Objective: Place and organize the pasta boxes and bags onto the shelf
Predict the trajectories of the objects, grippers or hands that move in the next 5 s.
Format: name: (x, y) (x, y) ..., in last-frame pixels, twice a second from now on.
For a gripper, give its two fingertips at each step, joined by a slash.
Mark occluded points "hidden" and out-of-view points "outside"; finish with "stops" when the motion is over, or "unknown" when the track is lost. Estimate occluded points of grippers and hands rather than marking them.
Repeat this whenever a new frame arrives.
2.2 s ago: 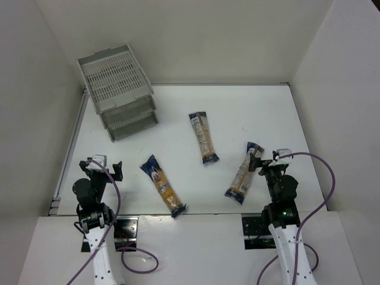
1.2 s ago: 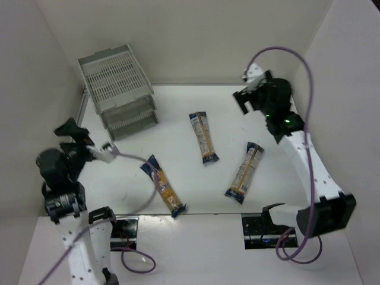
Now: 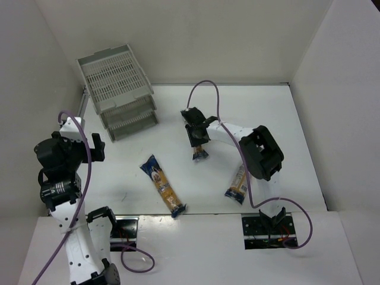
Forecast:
blue and yellow spaghetti bag: (195, 135) (196, 134) (199, 137) (198, 144) (197, 143) (176, 95) (151, 56) (129, 67) (116, 70) (112, 64) (106, 57)
robot's left gripper: (79, 141)/(103, 143) (72, 143)/(98, 143) (68, 143)/(95, 143) (68, 143)/(95, 144) (68, 144)/(94, 144) (67, 144)/(94, 144) (69, 134)/(95, 135) (104, 90)/(118, 91) (135, 93)/(143, 99) (138, 96)/(141, 97) (132, 83)/(136, 82)
robot's right gripper: (195, 146)/(200, 144) (201, 129)/(208, 127) (196, 105)/(202, 103) (198, 158)/(212, 147) (197, 145)/(200, 143) (195, 139)/(200, 136) (156, 58)/(161, 56) (129, 73)/(134, 72) (116, 76)/(121, 75) (111, 77)/(117, 76) (115, 60)/(134, 58)

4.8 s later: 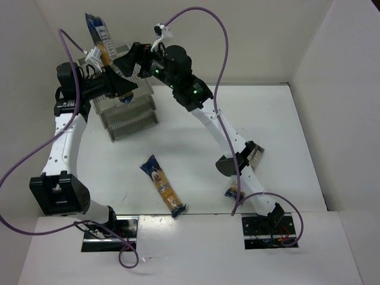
blue and yellow spaghetti bag: (110, 59) (102, 55) (111, 63) (119, 80) stops
blue and yellow spaghetti bag: (163, 186) (163, 186) (163, 186) (163, 186) (163, 186) (163, 186) (162, 186) (152, 187) (157, 168) (164, 138) (151, 122)
robot's left gripper: (133, 85)/(136, 84) (118, 79)/(124, 78) (119, 83)/(128, 79) (72, 42)/(97, 40) (22, 97)/(62, 94) (40, 122)/(74, 117) (46, 126)/(79, 122) (42, 125)/(76, 120) (34, 115)/(69, 110) (34, 112)/(68, 107) (33, 111)/(67, 105)
robot's right gripper: (114, 62)/(132, 60) (127, 45)/(150, 44) (126, 47)/(149, 45) (124, 60)/(149, 56) (165, 179)/(177, 162) (165, 198)/(176, 180) (166, 200)/(171, 192) (156, 198)/(160, 190) (166, 175)/(170, 168) (169, 143)/(175, 140) (156, 129)/(162, 127)

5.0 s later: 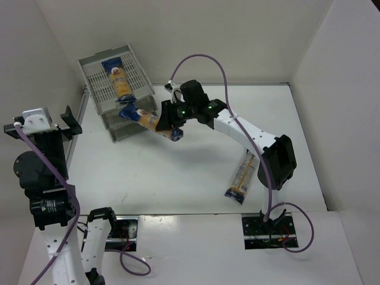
blue and yellow spaghetti bag: (151, 122) (152, 126) (147, 120) (139, 112) (131, 108) (129, 111) (129, 112) (128, 109) (124, 103) (121, 98) (121, 98)
robot's left gripper: (33, 111)/(67, 105) (35, 111)/(69, 105) (39, 113)/(72, 107) (38, 110)/(71, 105) (42, 105)/(73, 101) (39, 105)/(70, 101) (33, 110)/(65, 104) (34, 109)/(66, 103) (26, 109)/(58, 103) (21, 110)/(54, 103) (35, 113)/(67, 107)
robot's right gripper: (156, 128)/(162, 126) (158, 134)/(163, 132) (149, 125)/(155, 124) (141, 113)/(147, 113) (130, 116)/(138, 117) (123, 115)/(141, 114) (155, 127)/(155, 127) (138, 133)/(138, 133) (127, 113)/(127, 113) (134, 131)/(134, 131) (205, 125)/(225, 123)

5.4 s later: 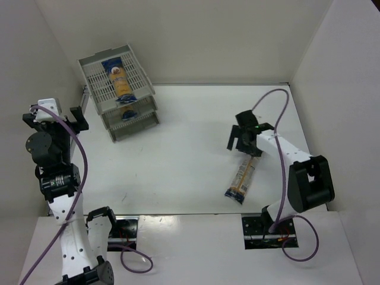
blue and yellow spaghetti bag: (245, 173) (245, 173) (243, 170) (225, 160) (204, 148) (191, 152) (170, 155) (153, 145) (144, 139) (140, 139) (140, 141)
robot's left gripper: (49, 110)/(78, 106) (47, 106)/(76, 102) (48, 102)/(76, 98) (43, 104)/(72, 100) (42, 107)/(72, 103) (36, 108)/(67, 103) (34, 113)/(66, 106) (30, 114)/(62, 106) (28, 112)/(61, 104) (26, 111)/(59, 103) (27, 114)/(60, 106)
robot's right gripper: (232, 150)/(251, 155) (240, 152)/(258, 161) (246, 162)/(251, 165) (195, 144)/(213, 143) (196, 151)/(207, 147) (189, 157)/(195, 154) (165, 156)/(170, 153) (149, 146)/(154, 144) (140, 139)/(146, 137) (131, 141)/(145, 134) (156, 158)/(156, 158)

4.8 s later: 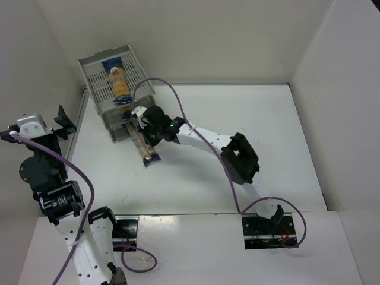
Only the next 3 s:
blue and yellow spaghetti bag: (141, 141) (140, 140) (133, 128) (127, 117) stops
robot's left gripper: (26, 113)/(59, 105) (27, 115)/(59, 107) (23, 116)/(55, 106) (18, 116)/(51, 106) (14, 118)/(48, 107) (9, 133)/(41, 116) (7, 146)/(36, 125)
robot's right gripper: (146, 143)/(146, 143) (156, 168)/(156, 168) (143, 146)/(143, 146) (135, 134)/(135, 134) (138, 143)/(138, 143) (219, 146)/(227, 126) (265, 146)/(286, 133)

